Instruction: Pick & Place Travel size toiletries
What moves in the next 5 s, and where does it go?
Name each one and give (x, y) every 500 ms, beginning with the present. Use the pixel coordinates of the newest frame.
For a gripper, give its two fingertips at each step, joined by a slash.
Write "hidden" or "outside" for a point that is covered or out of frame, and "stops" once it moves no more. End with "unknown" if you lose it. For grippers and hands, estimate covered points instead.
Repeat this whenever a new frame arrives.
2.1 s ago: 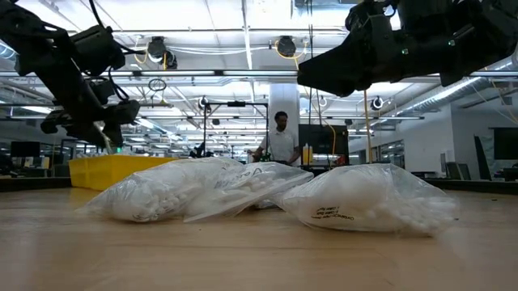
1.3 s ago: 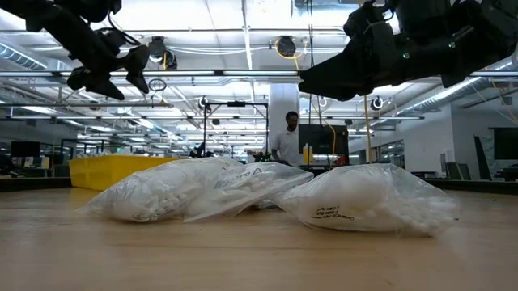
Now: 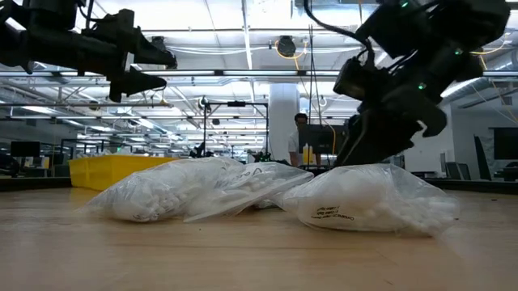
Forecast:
slim gray toiletry packet: hidden hidden hidden hidden hidden (289, 41) (296, 36) (303, 31) (298, 35) (291, 38) (260, 55)
robot's left gripper: (169, 82)/(177, 62) (169, 82)/(177, 62) (168, 88)/(176, 70) (166, 88)/(175, 73) (181, 85)/(187, 67) (251, 53)/(256, 33) (285, 47)/(292, 27) (286, 41)/(293, 22) (295, 34)/(303, 15) (298, 29)/(298, 28) (269, 44)/(269, 44)
robot's right gripper: (337, 172)/(330, 172) (348, 201)/(333, 197) (391, 227)/(375, 224) (372, 220)/(370, 219) (310, 95)/(310, 96) (289, 48)/(289, 49) (290, 41)/(290, 42) (298, 39)/(298, 40) (295, 40)/(295, 40) (295, 41)/(296, 42) (296, 58)/(301, 67)

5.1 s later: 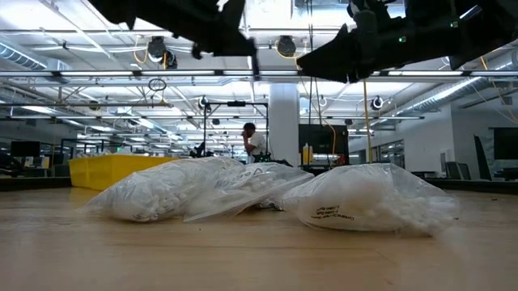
slim gray toiletry packet: (254, 59) (181, 120) hidden hidden hidden hidden hidden hidden hidden hidden hidden
slim clear toiletry packet: hidden hidden hidden hidden hidden hidden hidden (311, 158) (286, 83) (266, 52) (263, 49)
robot's left gripper: (252, 54)/(253, 54) (181, 115)/(181, 115) (156, 140)/(161, 139) (156, 139)/(169, 136) (204, 105)/(210, 96) (207, 103)/(213, 94) (207, 105)/(213, 95) (207, 105)/(213, 95) (209, 101)/(214, 91) (220, 67)/(220, 58) (256, 70)/(259, 56)
robot's right gripper: (296, 60)/(301, 69) (297, 63)/(302, 72) (297, 63)/(301, 72) (297, 63)/(301, 72) (324, 114)/(316, 124) (336, 197)/(316, 196) (331, 203)/(322, 202) (324, 173)/(321, 173) (301, 78)/(300, 80) (273, 55)/(274, 57) (270, 50)/(271, 52)

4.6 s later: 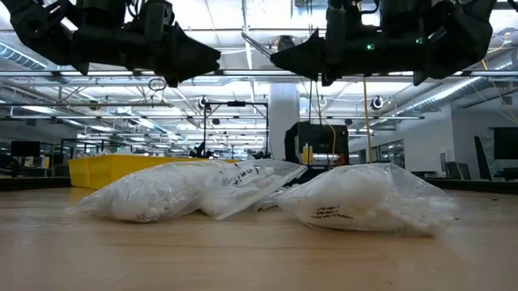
slim clear toiletry packet: (263, 49) (262, 49) (262, 47) (262, 45) (263, 44) (218, 82) (177, 122) (153, 148) hidden hidden hidden
robot's left gripper: (223, 65)/(223, 55) (265, 67)/(269, 53) (274, 52)/(276, 37) (275, 46)/(275, 42) (274, 45)/(274, 43) (228, 75)/(230, 75) (182, 123)/(184, 122) (155, 148)/(161, 148) (152, 149)/(167, 147) (172, 142)/(187, 136) (175, 141)/(190, 134)
robot's right gripper: (271, 57)/(272, 58) (270, 51)/(271, 53) (270, 52)/(270, 54) (269, 48)/(270, 50) (270, 62)/(271, 73) (296, 78)/(300, 89) (301, 77)/(304, 87) (301, 76)/(304, 87) (301, 75)/(304, 86) (320, 152)/(313, 157) (319, 195)/(309, 190)

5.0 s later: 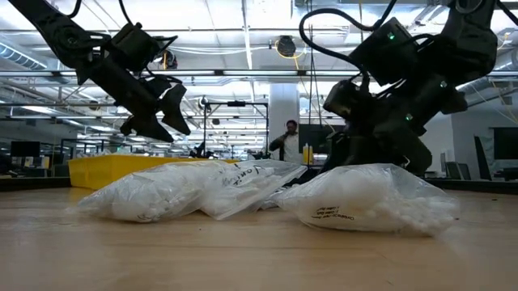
slim clear toiletry packet: hidden hidden hidden hidden hidden hidden hidden hidden hidden (332, 162) (278, 27)
clear bag of white cotton items: (157, 191) (150, 191) (150, 191) (150, 191) (150, 191) (145, 191) stops
clear zip bag with black lettering: (248, 187) (241, 188) (241, 188) (241, 188) (241, 188) (236, 189) stops
clear bag of cotton balls: (367, 200) (367, 200) (377, 202) stops
robot's left gripper: (175, 141)/(190, 134) (175, 141)/(190, 135) (175, 142)/(190, 135) (175, 142)/(190, 135) (175, 142)/(190, 135) (175, 142)/(190, 135) (176, 142)/(191, 135) (176, 142)/(191, 135) (176, 142)/(191, 135) (179, 139)/(193, 132) (226, 78)/(227, 63)
robot's right gripper: (319, 195)/(309, 190) (357, 201)/(336, 202) (347, 191)/(327, 189) (328, 178)/(307, 173) (319, 179)/(309, 174) (321, 197)/(308, 192) (327, 209)/(322, 200) (350, 200)/(341, 193) (360, 210)/(353, 207) (325, 155)/(323, 155) (279, 31)/(279, 34)

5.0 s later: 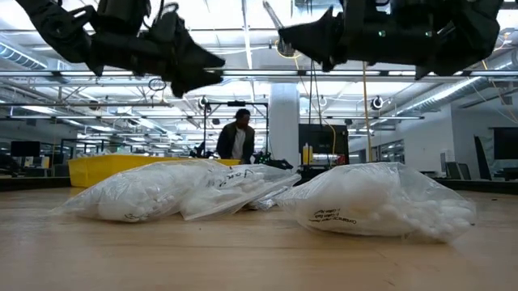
slim clear toiletry packet: (278, 27) (274, 33) (275, 29) (274, 34) (265, 53) (217, 90) (169, 128) hidden hidden hidden hidden
robot's left gripper: (226, 78)/(227, 63) (261, 23)/(256, 9) (283, 33)/(285, 20) (284, 28)/(284, 25) (274, 47)/(274, 46) (207, 90)/(209, 89) (157, 138)/(159, 137) (152, 139)/(157, 136) (147, 141)/(161, 136) stops
robot's right gripper: (279, 31)/(279, 34) (276, 39)/(276, 41) (276, 38)/(276, 40) (276, 40)/(276, 42) (278, 84)/(282, 88) (282, 86)/(286, 91) (281, 77)/(284, 83) (280, 76)/(284, 84) (282, 79)/(284, 88) (285, 139)/(288, 144) (284, 195)/(290, 191)

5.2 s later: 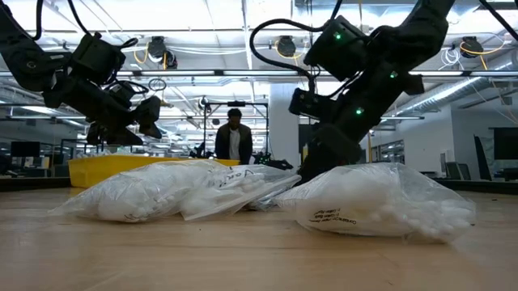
slim clear toiletry packet: hidden hidden hidden hidden hidden hidden (274, 53) (276, 52) (276, 54) (276, 60) (275, 65)
robot's left gripper: (146, 143)/(162, 137) (145, 145)/(161, 139) (145, 145)/(161, 139) (146, 145)/(162, 139) (146, 145)/(162, 139) (166, 134)/(179, 125) (196, 84)/(191, 73) (225, 63)/(222, 52) (280, 64)/(278, 50) (282, 62)/(280, 47) (281, 59)/(281, 51)
robot's right gripper: (293, 194)/(296, 188) (307, 183)/(303, 176) (331, 201)/(333, 193) (339, 205)/(338, 199) (339, 205)/(339, 205) (308, 146)/(308, 146) (275, 68)/(275, 69) (278, 59)/(278, 60) (279, 66)/(279, 66) (279, 74)/(279, 75) (279, 74)/(279, 75)

